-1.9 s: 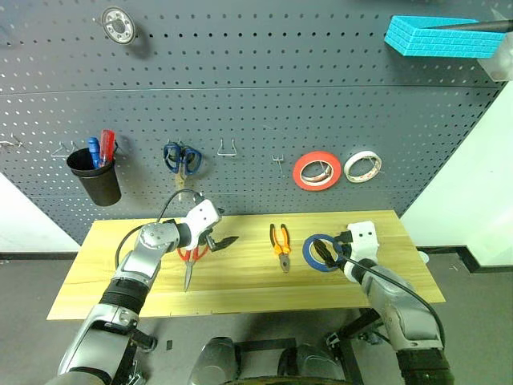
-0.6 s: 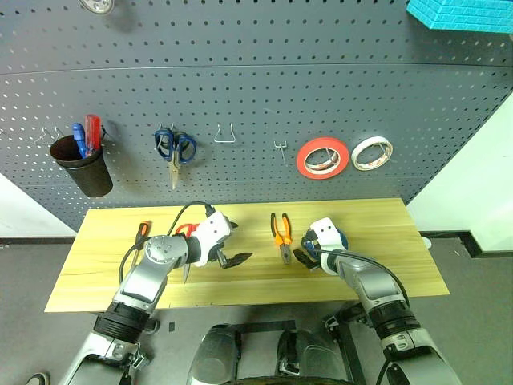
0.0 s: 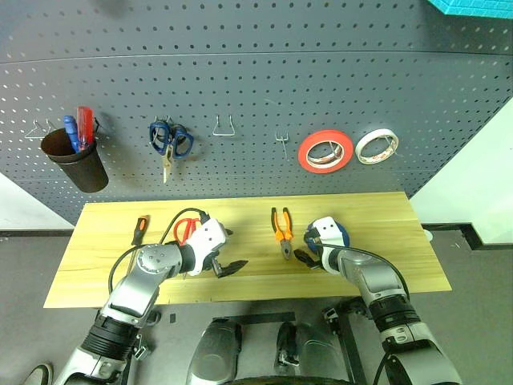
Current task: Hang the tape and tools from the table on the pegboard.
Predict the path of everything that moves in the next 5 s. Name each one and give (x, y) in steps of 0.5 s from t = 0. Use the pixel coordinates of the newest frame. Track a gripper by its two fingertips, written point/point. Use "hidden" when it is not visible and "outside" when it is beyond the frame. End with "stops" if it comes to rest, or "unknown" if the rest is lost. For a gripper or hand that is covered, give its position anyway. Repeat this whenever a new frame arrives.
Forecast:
blue tape roll: (328, 239) (325, 237) (321, 235) (335, 232) (342, 212) (342, 175) (318, 165) (295, 164) (294, 168) (289, 161) (291, 157)
orange and black pliers: (284, 233) (284, 231) (284, 229) (285, 229) (285, 233) (285, 238) (289, 240) stops
red-handled scissors: (187, 242) (187, 240) (187, 239) (188, 238) (189, 241) (191, 247) (197, 245) (204, 242) stops
black and orange screwdriver: (137, 238) (136, 237) (136, 235) (137, 235) (139, 238) (141, 242) (148, 240) (154, 237) stops
left gripper: (233, 233)/(248, 261) (233, 229)/(248, 257) (233, 225)/(249, 253) (240, 209)/(258, 237) (241, 203)/(261, 231) (235, 200)/(256, 228) (228, 196)/(252, 223) (224, 192)/(248, 218) (222, 190)/(247, 217) stops
right gripper: (294, 251)/(309, 233) (300, 247)/(310, 234) (305, 244)/(311, 235) (321, 244)/(327, 237) (322, 227)/(332, 220) (315, 192)/(328, 184) (292, 181)/(305, 175) (271, 179)/(282, 173) (269, 180)/(281, 176) (267, 175)/(277, 170) (268, 168)/(278, 164)

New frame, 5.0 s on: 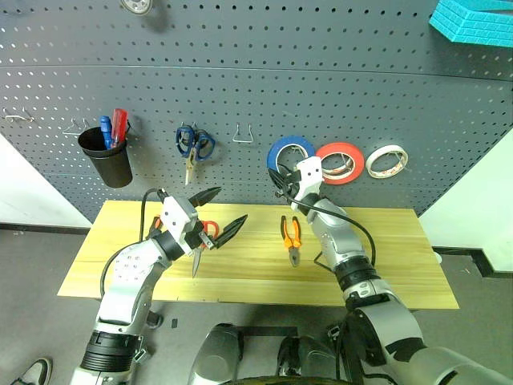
blue tape roll: (291, 157) (289, 156) (291, 160) (292, 159) (291, 159) (290, 155) (290, 150) (286, 145) (286, 141) (285, 136) (283, 132)
orange and black pliers: (293, 241) (292, 240) (292, 240) (293, 240) (291, 239) (290, 237) (290, 233) (287, 230) (287, 227) (285, 224) (284, 221)
red-handled scissors: (203, 243) (202, 242) (202, 242) (202, 242) (201, 242) (199, 238) (197, 236) (194, 233) (193, 231) (190, 228) (187, 226)
black and orange screwdriver: (152, 238) (152, 237) (152, 237) (152, 237) (152, 237) (149, 234) (147, 232) (143, 231) (140, 228) (136, 227) (132, 225)
left gripper: (221, 188)/(248, 214) (220, 187)/(247, 213) (220, 186)/(247, 213) (219, 192)/(245, 217) (215, 199)/(241, 225) (199, 230)/(224, 250) (197, 233)/(222, 252) (196, 235)/(223, 253) (197, 239)/(224, 257) (198, 244)/(226, 261) (198, 249)/(227, 266)
right gripper: (268, 168)/(278, 164) (265, 166)/(275, 162) (256, 172)/(286, 162) (259, 180)/(285, 168) (266, 195)/(293, 183) (267, 221)/(289, 210) (269, 219)/(295, 211) (270, 225)/(297, 219) (270, 221)/(297, 216) (269, 222)/(295, 217) (268, 225)/(292, 219)

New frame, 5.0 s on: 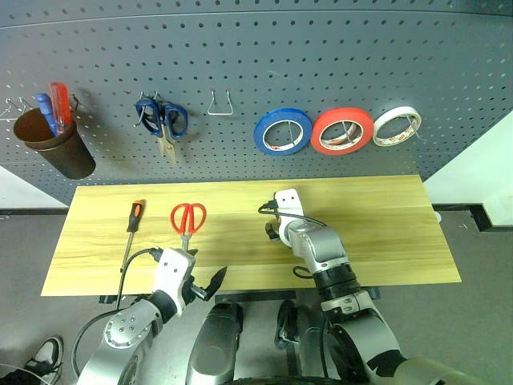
blue tape roll: (283, 132) (284, 131) (285, 129) (290, 135) (296, 142) (301, 150) (305, 153) (307, 155) (308, 153) (309, 151) (310, 149)
orange and black pliers: (284, 221) (277, 220) (272, 213) (258, 186) (241, 154) (229, 119) (222, 84) (224, 73) (229, 75) (233, 74) (239, 65)
red-handled scissors: (187, 226) (187, 225) (187, 225) (192, 227) (198, 229) (203, 233) (206, 234) (207, 234) (208, 233) stops
black and orange screwdriver: (132, 225) (132, 225) (133, 223) (138, 224) (145, 225) (152, 227) (157, 227) (159, 227) (160, 226) stops
left gripper: (198, 249)/(227, 266) (199, 252)/(229, 268) (198, 246)/(228, 263) (198, 233)/(229, 250) (199, 218)/(230, 236) (200, 204)/(232, 222) (196, 195)/(231, 211) (191, 191)/(227, 206) (188, 193)/(226, 209) (188, 196)/(226, 213) (189, 197)/(227, 214)
right gripper: (268, 225)/(292, 219) (273, 228)/(283, 225) (271, 222)/(281, 219) (255, 201)/(266, 197) (236, 174)/(248, 171) (222, 143)/(235, 140) (216, 108)/(231, 109) (218, 98)/(234, 98) (224, 99)/(238, 97) (228, 98)/(242, 95) (234, 91)/(247, 89)

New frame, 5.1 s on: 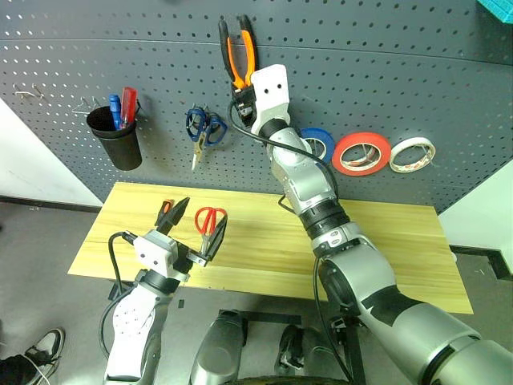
blue tape roll: (310, 148) (309, 147) (305, 144) (301, 142) (298, 141) (295, 142) (290, 141) (293, 139) (293, 140) (292, 144) (292, 146)
orange and black pliers: (240, 63) (248, 61) (245, 73) (244, 89) (239, 100) (236, 106) (232, 107) (235, 107) (233, 107) (234, 111) (235, 114)
red-handled scissors: (208, 229) (208, 229) (204, 229) (201, 228) (199, 228) (198, 229) (196, 230) stops
black and orange screwdriver: (160, 221) (159, 221) (155, 222) (151, 223) (148, 224) (146, 225) (143, 227) stops
left gripper: (189, 197)/(227, 214) (190, 199)/(227, 216) (190, 201)/(227, 217) (191, 202)/(228, 219) (191, 200)/(228, 217) (192, 199)/(229, 216) (193, 201)/(229, 218) (185, 198)/(220, 213) (175, 204)/(209, 211) (174, 227)/(209, 232) (165, 235)/(199, 238)
right gripper: (235, 90)/(248, 87) (241, 88)/(254, 85) (239, 99)/(252, 96) (237, 112)/(250, 110) (229, 115)/(253, 111) (233, 126)/(264, 119) (249, 153)/(282, 142) (263, 174)/(294, 163) (262, 198)/(294, 180) (249, 213)/(276, 187) (256, 218)/(281, 193)

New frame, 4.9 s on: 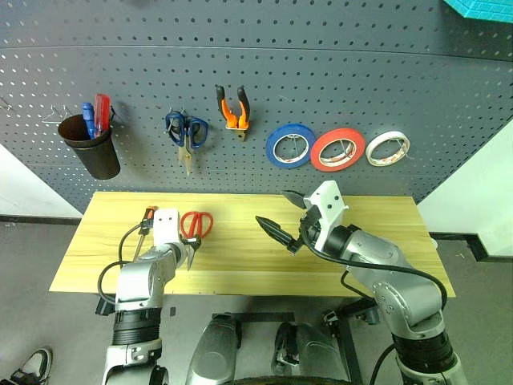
blue tape roll: (292, 146) (291, 147) (291, 147) (290, 148) (284, 147) (279, 146) (279, 146) (283, 146) (286, 147) (288, 147) (290, 147)
orange and black pliers: (235, 114) (235, 115) (235, 116) (234, 116) (228, 116) (222, 116) (221, 116) (225, 115) (229, 115) (232, 115) (234, 115)
red-handled scissors: (195, 233) (195, 234) (195, 234) (194, 234) (192, 236) (193, 227) (195, 198) (200, 175) (188, 156) (178, 145) (179, 145)
black and orange screwdriver: (144, 230) (144, 230) (144, 231) (144, 231) (140, 234) (135, 236) (135, 236) (138, 234) (141, 233) stops
left gripper: (163, 234)/(197, 237) (172, 240)/(205, 242) (172, 238)/(203, 241) (174, 238)/(201, 240) (181, 242)/(196, 243) (188, 236)/(195, 236) (189, 209)/(196, 210) (192, 185)/(198, 187) (179, 166)/(187, 168) (170, 155)/(178, 157) (171, 156)/(180, 158)
right gripper: (256, 216)/(281, 191) (258, 227)/(282, 200) (259, 229)/(283, 201) (259, 228)/(285, 201) (259, 227)/(284, 200) (259, 226)/(284, 199) (258, 221)/(283, 192) (259, 211)/(286, 179) (261, 202)/(290, 170) (263, 198)/(293, 167) (264, 197)/(295, 166)

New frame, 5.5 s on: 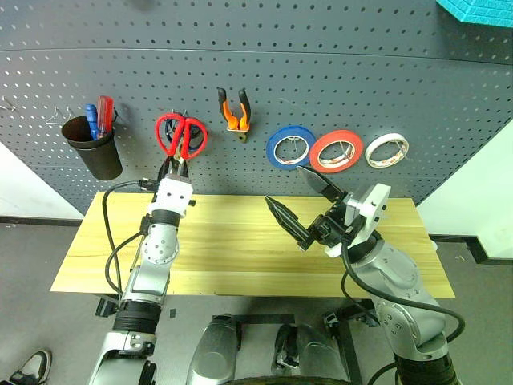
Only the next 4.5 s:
blue tape roll: (292, 148) (291, 149) (290, 150) (286, 151) (281, 150) (276, 150) (277, 150) (275, 141) (272, 139) (272, 136)
orange and black pliers: (236, 115) (236, 117) (236, 118) (233, 119) (227, 120) (220, 120) (222, 120) (216, 111) (208, 108) (208, 106)
red-handled scissors: (180, 145) (181, 146) (182, 148) (181, 149) (175, 151) (168, 152) (170, 152) (163, 144) (155, 142) (154, 140)
black and orange screwdriver: (146, 230) (146, 231) (146, 232) (143, 234) (139, 236) (134, 239) stops
left gripper: (172, 156)/(181, 159) (172, 155)/(191, 161) (169, 156)/(202, 165) (159, 174)/(193, 183) (146, 203)/(179, 208) (132, 227)/(165, 229) (108, 220)/(142, 222) (115, 229)/(148, 232) (120, 235)/(143, 236) (127, 237)/(135, 238)
right gripper: (265, 196)/(297, 166) (266, 196)/(297, 166) (266, 196)/(297, 166) (268, 203)/(298, 173) (270, 215)/(298, 184) (275, 226)/(301, 196) (277, 232)/(303, 201) (287, 246)/(312, 214) (292, 250)/(317, 218) (294, 250)/(318, 218)

